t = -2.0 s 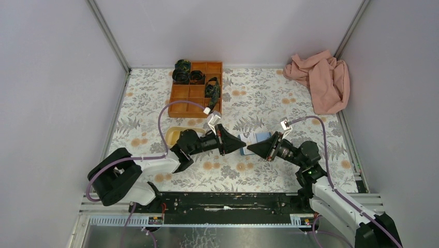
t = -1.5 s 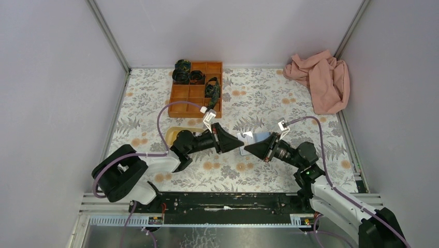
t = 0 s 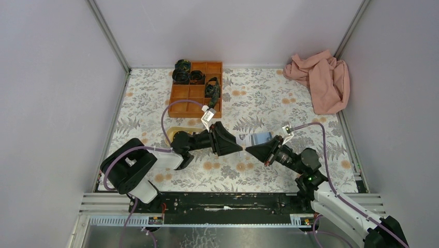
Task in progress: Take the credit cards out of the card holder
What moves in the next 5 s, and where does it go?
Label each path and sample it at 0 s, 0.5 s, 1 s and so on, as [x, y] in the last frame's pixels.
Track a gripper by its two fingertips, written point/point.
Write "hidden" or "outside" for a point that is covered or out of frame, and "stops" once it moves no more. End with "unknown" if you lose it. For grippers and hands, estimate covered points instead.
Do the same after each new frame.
white credit card: [244, 140] [244, 143] [245, 138] [211, 128] [204, 133] [198, 138] stops
robot's left gripper: [244, 142]/[243, 146] [243, 143]/[243, 143] [243, 136]/[243, 136] [212, 128]/[212, 128] [192, 134]/[192, 134] [190, 137]/[190, 137] [195, 138]/[195, 138] [199, 135]/[199, 135] [197, 134]/[197, 134] [194, 137]/[194, 137] [195, 139]/[195, 139]
robot's right gripper: [246, 147]/[246, 147] [247, 146]/[247, 146] [253, 144]/[258, 139] [263, 143]/[271, 140] [261, 149]/[269, 146] [261, 150]/[269, 147] stops

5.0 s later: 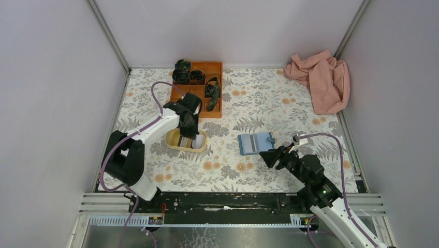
robot's left gripper: [195, 138]/[195, 138] [187, 138]/[193, 138] [185, 122]/[192, 121] [232, 127]/[232, 127] [227, 118]/[227, 118] [230, 138]/[230, 138] [222, 134]/[222, 134] [224, 136]/[224, 136] [225, 139]/[225, 139] stops
robot's right gripper: [260, 153]/[268, 150] [260, 153]/[268, 150] [261, 152]/[269, 151] [260, 147]/[267, 146] [263, 142]/[264, 142] [250, 133]/[260, 132] [242, 141]/[253, 137] [243, 144]/[254, 140] [243, 145]/[253, 140] [249, 142]/[249, 142] [249, 140]/[249, 140]

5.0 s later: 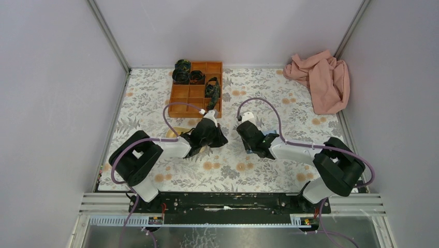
blue card holder: [261, 142] [261, 142] [261, 141] [264, 140] [261, 141] [251, 144] [251, 146] [259, 147] stops
robot's left gripper: [227, 140]/[227, 140] [228, 141]/[228, 141] [229, 141]/[229, 141] [229, 141]/[229, 141] [230, 142]/[230, 142] [232, 140]/[232, 140] [235, 139]/[235, 139] [239, 138]/[239, 138] [239, 141]/[239, 141] stops
robot's right gripper: [249, 140]/[249, 140] [247, 141]/[257, 137] [250, 143]/[255, 141] [255, 139]/[255, 139] [256, 137]/[256, 137] [246, 141]/[246, 141] [245, 138]/[245, 138] [253, 144]/[254, 144] [253, 145]/[265, 144] [251, 149]/[265, 146] [251, 149]/[262, 146]

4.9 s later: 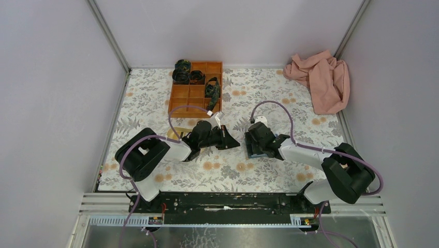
blue card holder: [261, 147] [258, 145] [255, 143] [253, 145] [250, 146] [249, 149] stops
robot's left gripper: [240, 143]/[240, 143] [240, 143]/[240, 143] [240, 144]/[240, 144] [242, 144]/[242, 144] [242, 144]/[242, 144] [244, 142]/[244, 142] [245, 147]/[245, 147] [246, 147]/[246, 147] [248, 150]/[248, 150] [252, 154]/[252, 154] [252, 152]/[252, 152]
robot's right gripper: [250, 149]/[262, 146] [255, 146]/[255, 146] [254, 143]/[254, 143] [250, 145]/[250, 145] [247, 144]/[247, 144] [246, 145]/[246, 145] [242, 147]/[250, 147] [253, 144]/[253, 144] [251, 149]/[251, 149] [265, 139]/[265, 139] [262, 153]/[262, 153]

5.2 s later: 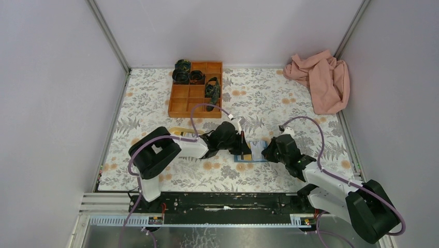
white patterned credit card: [257, 151] [257, 151] [257, 151] [258, 151] [258, 151] [258, 151] [256, 151] [253, 152] [249, 153] stops

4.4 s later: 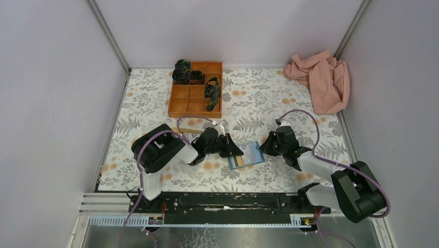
white patterned credit card: [248, 153] [246, 153] [245, 153] [236, 149] [232, 145] [240, 145] stops
robot's left gripper: [243, 152]/[243, 152] [243, 152]/[244, 152] [241, 152]/[241, 152] [229, 149]/[229, 149] [228, 145]/[228, 145] [238, 142]/[238, 142] [239, 144]/[239, 144] [239, 144]/[239, 144] [239, 145]/[239, 145] [240, 146]/[240, 147] [241, 149]/[241, 149]
robot's right gripper: [261, 147]/[261, 147] [261, 147]/[261, 147] [261, 147]/[261, 147] [262, 147]/[262, 147] [260, 149]/[260, 149] [253, 145]/[256, 144] [248, 150]/[249, 148] [248, 150]/[251, 147] [247, 150]/[247, 150] stops

